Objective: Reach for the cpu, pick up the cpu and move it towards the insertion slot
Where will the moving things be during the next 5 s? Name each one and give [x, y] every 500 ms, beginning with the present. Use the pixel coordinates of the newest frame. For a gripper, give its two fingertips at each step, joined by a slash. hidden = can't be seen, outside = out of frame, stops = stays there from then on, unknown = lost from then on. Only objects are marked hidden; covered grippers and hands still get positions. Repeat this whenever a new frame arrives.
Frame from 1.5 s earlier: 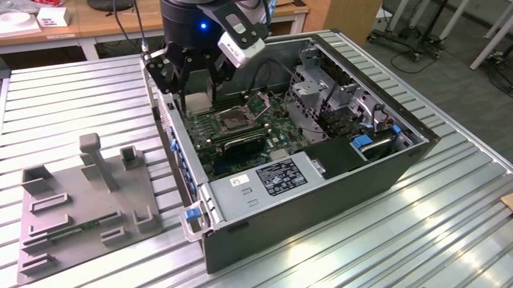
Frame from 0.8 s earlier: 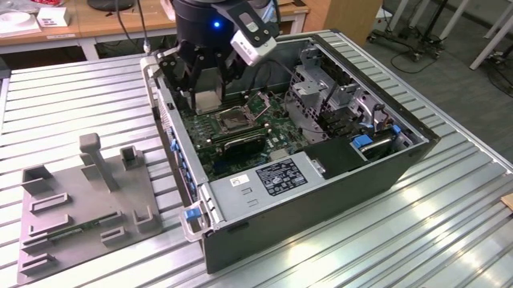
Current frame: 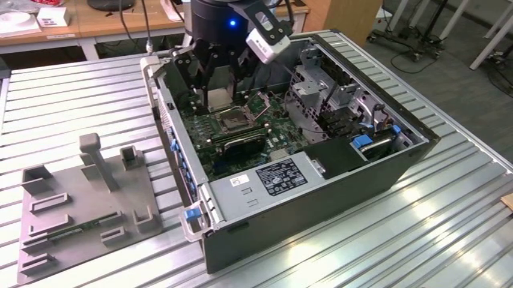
gray CPU holder block: [220, 90] [222, 90] [224, 89] [227, 89] [234, 88] [242, 86] [249, 85] [256, 84] stops
black two-finger gripper: [206, 108]/[234, 99] [208, 107]/[236, 99] [211, 107]/[238, 98] [213, 106]/[240, 98] [221, 105]/[247, 96] [228, 103]/[254, 95] [235, 101]/[262, 93] [243, 99]/[269, 92] stops

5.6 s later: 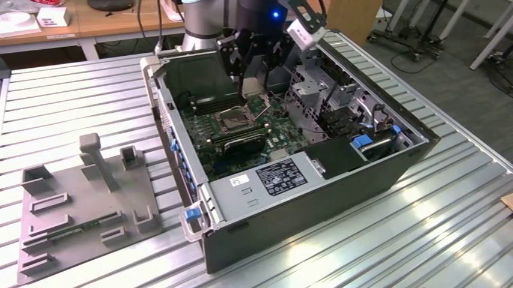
gray CPU holder block: [252, 79] [248, 76] [246, 74] [245, 72] [245, 74] [244, 74] [244, 75] [243, 75] [241, 73] stops
black two-finger gripper: [240, 94]/[265, 87] [237, 90]/[262, 83] [235, 88]/[260, 81] [234, 87]/[259, 80] [234, 87]/[258, 81] [233, 88]/[258, 82] [232, 88]/[257, 82] [232, 89]/[256, 82] [230, 87]/[254, 81] stops

